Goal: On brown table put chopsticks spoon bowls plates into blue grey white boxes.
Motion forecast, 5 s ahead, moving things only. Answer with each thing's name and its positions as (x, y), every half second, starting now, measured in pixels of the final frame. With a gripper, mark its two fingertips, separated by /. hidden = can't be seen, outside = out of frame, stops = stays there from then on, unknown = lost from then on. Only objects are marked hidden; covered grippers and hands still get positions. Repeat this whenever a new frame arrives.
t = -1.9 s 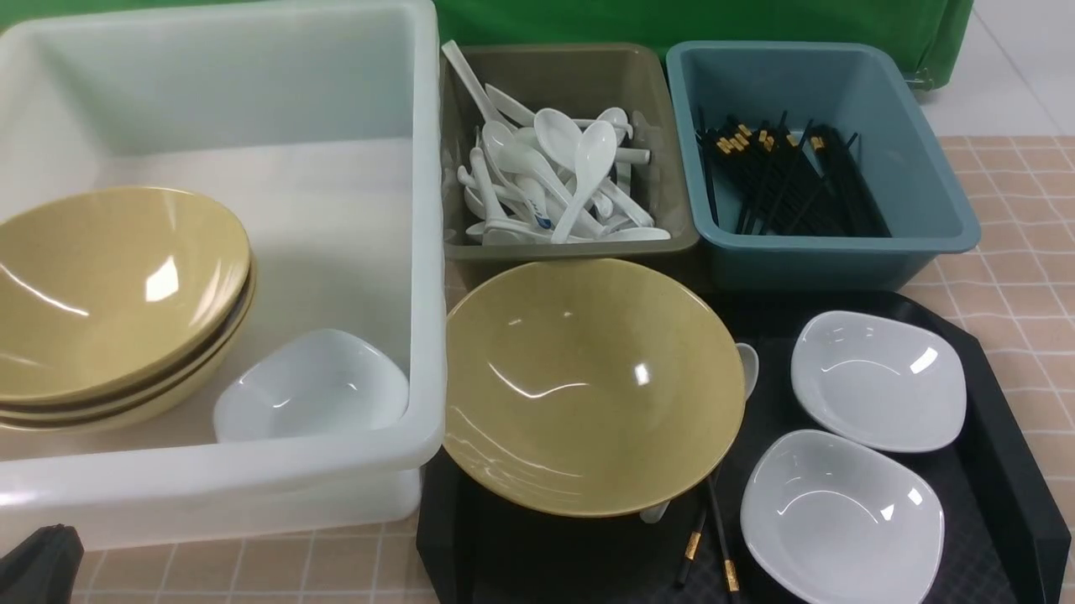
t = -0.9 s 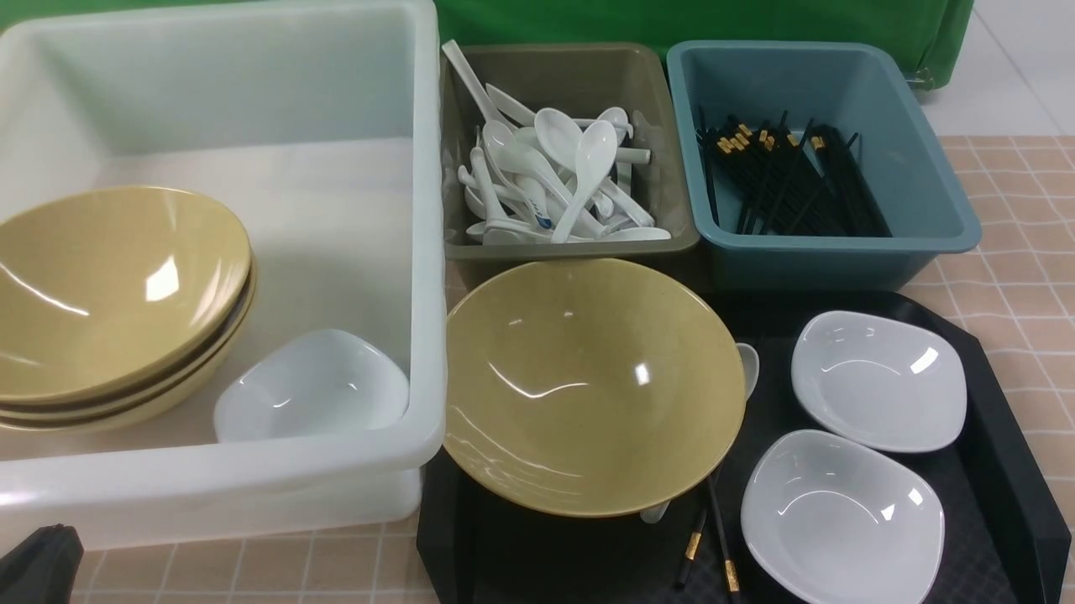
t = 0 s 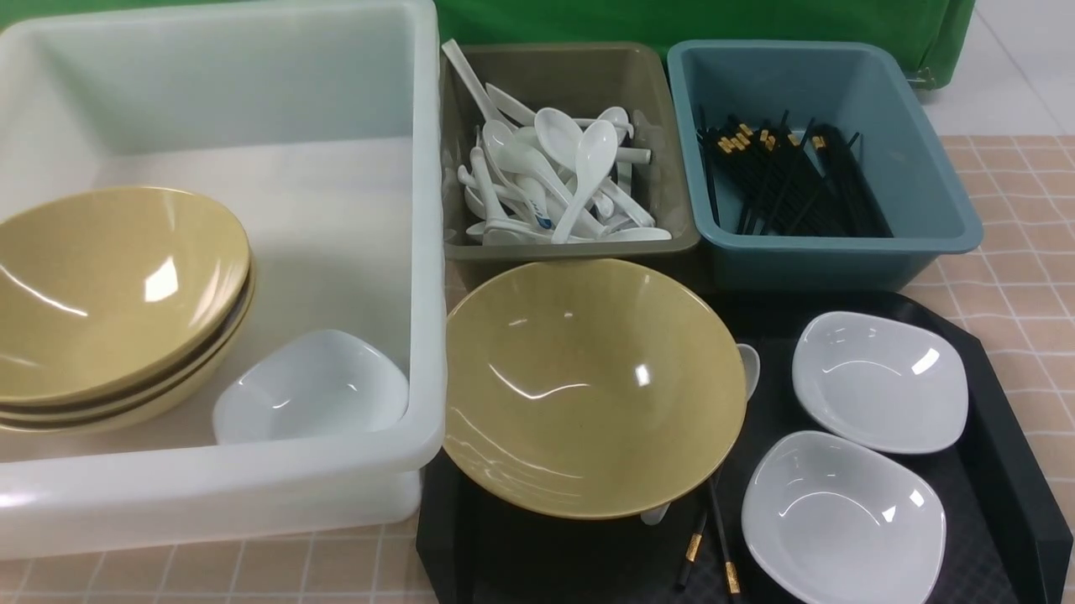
large yellow bowl: (593, 388) (593, 388) (593, 388) (593, 388) (624, 400) (654, 411) (660, 413) (664, 403) (652, 171) (205, 119) (96, 189)
small white square dish: (843, 517) (843, 517) (843, 517) (843, 517) (843, 517) (845, 519) (847, 520) (854, 521) (863, 524) stops
white soup spoon: (705, 430) (705, 430) (705, 430) (705, 430) hidden hidden hidden hidden (747, 438) stops
black chopstick with gold band: (710, 487) (710, 487) (710, 487) (710, 487) (730, 493) (747, 499) stops
black chopstick with gold band: (712, 480) (712, 480) (712, 480) (712, 480) (719, 482) (750, 494) (768, 502) stops
robot's left gripper: outside outside (145, 147)/(146, 147) (642, 320)/(642, 320) (674, 407)/(674, 408) (734, 374)/(737, 375) (552, 284)/(603, 321) (565, 321)/(576, 330) (561, 59)/(562, 59) outside outside
robot's right gripper: outside outside outside (1021, 538)/(1026, 534) (1019, 499)/(1025, 495) stops

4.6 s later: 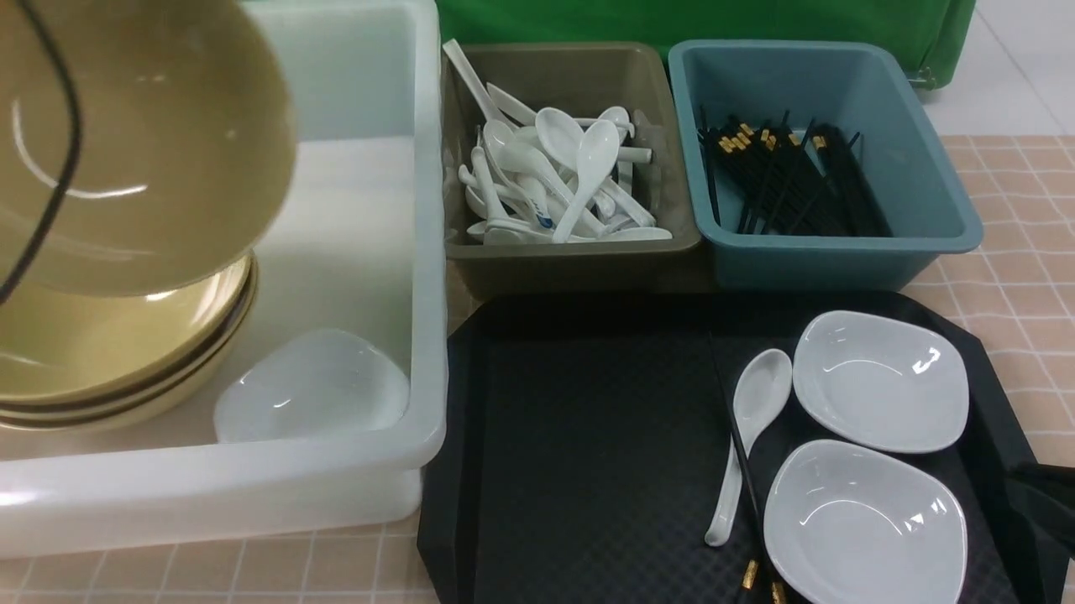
large yellow bowl: (94, 121) (96, 206) (96, 275) (87, 280) stops
small white square dish: (865, 525) (865, 525) (865, 525) (865, 525) (867, 515) (878, 466) (604, 251) (294, 341) (307, 396) stops
small white square dish: (880, 381) (880, 381) (880, 381) (880, 381) (880, 381) (880, 381) (880, 381) (880, 381) (880, 381) (880, 381) (828, 409)
white soup spoon: (747, 438) (747, 438) (747, 438) (747, 438) (747, 438) (747, 438) (747, 438) (747, 438) (747, 438) (747, 438) (714, 435)
black chopstick with gold band: (751, 500) (751, 500) (751, 500) (751, 500) (751, 500) (749, 500) (749, 500) (749, 500) (749, 500) (749, 500) (742, 480)
robot's left gripper: outside outside outside outside/(13, 127) (118, 220)/(118, 220) outside outside outside outside outside outside
robot's right gripper: (1017, 494)/(1024, 490) (1017, 492)/(1024, 488) (1017, 492)/(1024, 488) (975, 544)/(1011, 531) (901, 577)/(973, 570) (941, 511)/(951, 510) (621, 209)/(630, 203) (352, 314)/(363, 302) (468, 188)/(516, 138) (872, 372)/(926, 348) (769, 414)/(811, 388)

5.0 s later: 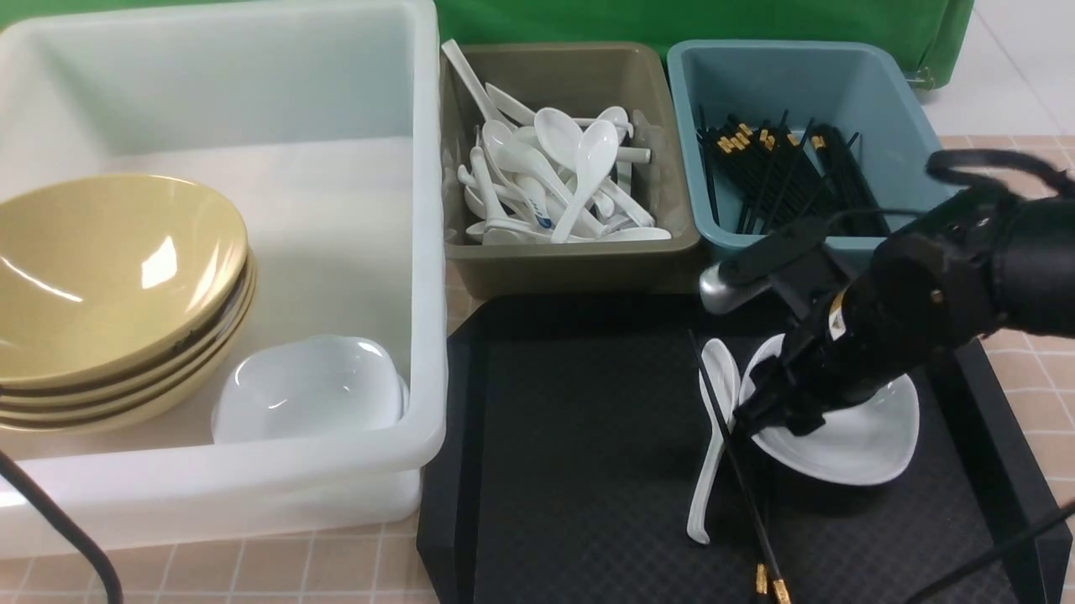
small white square dish: (828, 409) (828, 409) (836, 401) (630, 398) (423, 396) (300, 394) stops
white soup spoon: (714, 435) (714, 435) (712, 431) (713, 431) (714, 431) (714, 431) (702, 429) (685, 422) (688, 417) (689, 412) (689, 407)
black chopstick with gold band: (742, 480) (742, 480) (746, 497) (746, 497) (747, 498) (747, 498) (745, 501) (761, 501) (806, 492) (815, 325) (810, 101)
black chopstick with gold band: (763, 502) (763, 502) (754, 500) (754, 500) (754, 500) (754, 500) (750, 501) (761, 498) (802, 488) (818, 488) (824, 491)
robot's right gripper: (769, 414)/(811, 388) (861, 407)/(922, 394) (887, 368)/(899, 365) (551, 109)/(561, 105) (318, 329)/(339, 303) (634, 296)/(677, 248) (711, 480)/(759, 455) (721, 507)/(763, 486) (786, 491)/(795, 485) (840, 421)/(850, 413) (791, 54)/(803, 50)

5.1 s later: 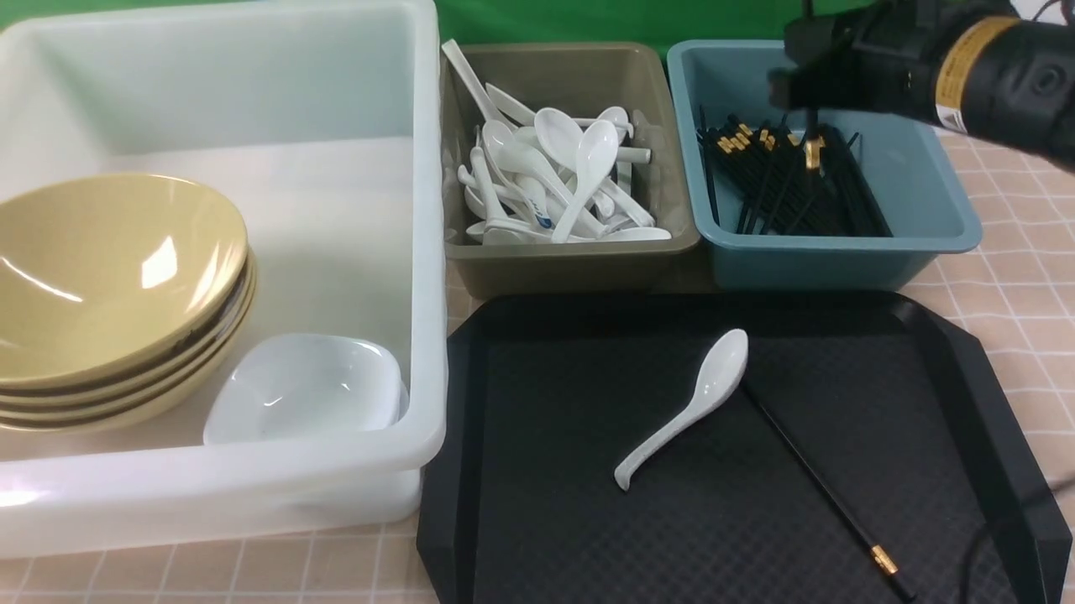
white soup spoon: (689, 406) (692, 408) (694, 409) (687, 410) (675, 413) (676, 416) (673, 416) (668, 420) (639, 334) (600, 177) (580, 131)
black chopstick with gold band: (810, 70) (794, 137) (796, 166) (805, 166) stops
black chopstick with gold band: (825, 492) (825, 492) (824, 492) (834, 468) (855, 300) (835, 75) (805, 125) (779, 168) stops
robot's right gripper: (796, 44)/(808, 40) (904, 167)/(970, 149) (806, 455)/(839, 434) (811, 489)/(820, 484) (898, 331)/(908, 327) (788, 97)/(822, 89) (788, 370)/(831, 352) (695, 341)/(733, 343) (671, 370)/(681, 368) outside (574, 34)/(622, 6)

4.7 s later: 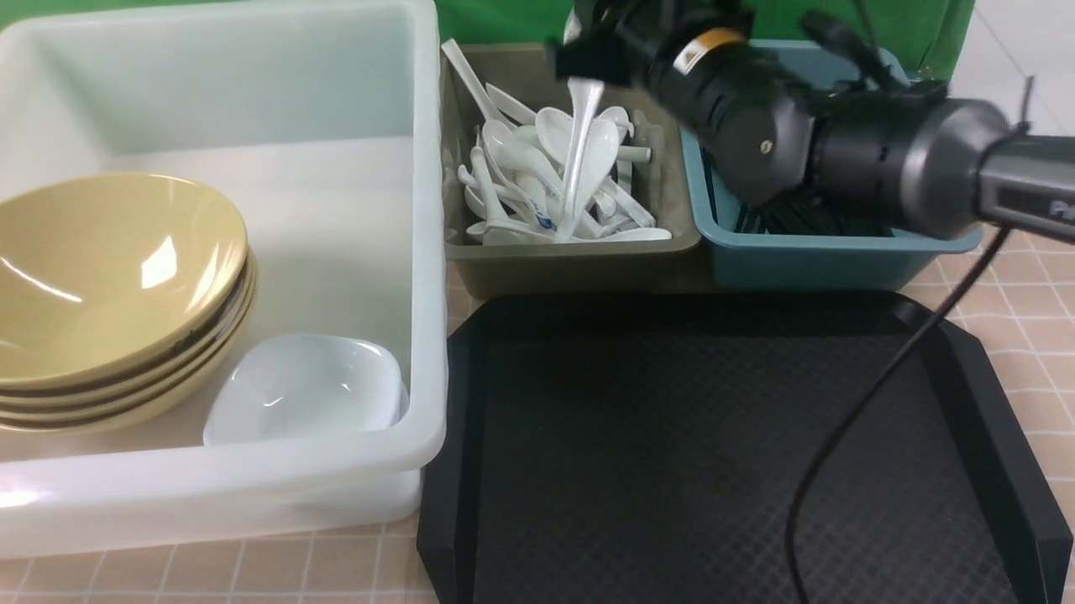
white soup spoon: (581, 114) (579, 145) (578, 169) stops
robot's left gripper: outside outside outside outside (49, 413)/(50, 413) (115, 461)/(116, 461) (158, 502)/(159, 502) (175, 521)/(175, 522) (177, 526)/(178, 526) (86, 547)/(86, 547) (63, 545)/(64, 545)
robot's right gripper: (574, 20)/(614, 13) outside outside outside outside outside outside stops

